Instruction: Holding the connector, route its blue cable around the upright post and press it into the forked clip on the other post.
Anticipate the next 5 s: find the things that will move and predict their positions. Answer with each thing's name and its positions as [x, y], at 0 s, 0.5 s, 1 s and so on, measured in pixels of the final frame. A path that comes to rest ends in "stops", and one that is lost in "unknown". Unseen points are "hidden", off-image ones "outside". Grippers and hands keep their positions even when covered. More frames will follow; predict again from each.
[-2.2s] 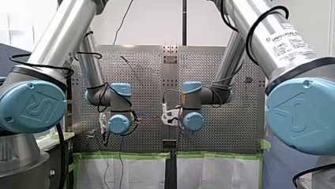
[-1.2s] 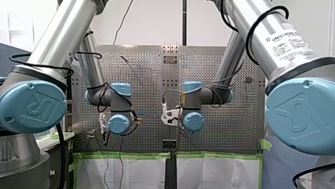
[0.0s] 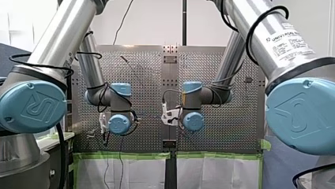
robot's right gripper: [180, 111] [180, 111] [180, 111] [180, 111] [180, 111] [180, 111] [180, 111] [180, 111] [179, 115] [180, 134] [177, 128]

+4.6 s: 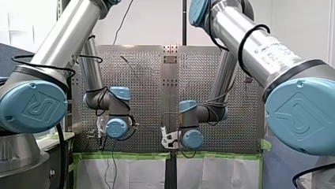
thin blue cable with connector: [118, 156] [118, 150] [119, 144] [119, 136] [120, 130] [120, 126] [117, 123] [114, 120] [110, 117] stops
robot's left gripper: [130, 120] [128, 116] [127, 106] [127, 94] [126, 77] [126, 67] [126, 60] [120, 56] [113, 47] [113, 46] [111, 55]
robot's right gripper: [180, 136] [176, 126] [176, 111] [173, 94] [174, 74] [176, 69] [176, 63] [173, 57] [171, 49] [170, 51] [169, 55]

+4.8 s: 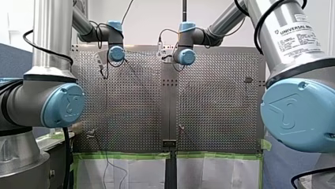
thin blue cable with connector: [110, 118] [110, 119] [111, 120] [112, 121] [116, 122] [119, 123] [122, 125] [125, 126] [125, 125] [126, 124] [128, 120]
robot's left gripper: [114, 54] [108, 56] [111, 62] [112, 69] [116, 69] [115, 74] [117, 78] stops
robot's right gripper: [169, 54] [169, 55] [170, 56] [170, 70] [169, 74] [170, 84] [174, 98] [174, 107] [177, 118] [180, 134] [190, 150]

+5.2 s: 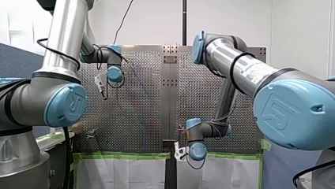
thin blue cable with connector: [129, 119] [131, 117] [132, 116] [132, 115] [132, 115] [132, 114] stops
robot's left gripper: [117, 78] [118, 78] [118, 78] [119, 78] [119, 78] [117, 79] [116, 80] [117, 82] [115, 84] [112, 83] [112, 68]
robot's right gripper: [194, 153] [202, 154] [204, 160] [205, 161] [208, 153] [209, 143] [210, 136] stops

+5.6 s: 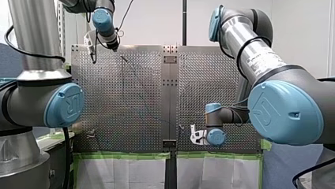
robot's left gripper: [113, 47] [116, 42] [119, 48] [115, 49] [109, 51] [108, 51] [109, 51] [110, 50] [111, 54] [121, 55] [128, 57]

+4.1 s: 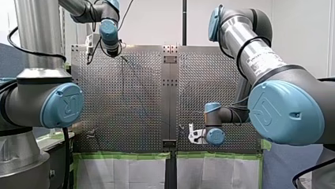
robot's left gripper: [113, 53] [123, 56] [128, 57] [129, 57] [133, 51] [133, 49] [134, 49] [136, 55] [139, 66] [139, 78] [140, 90]

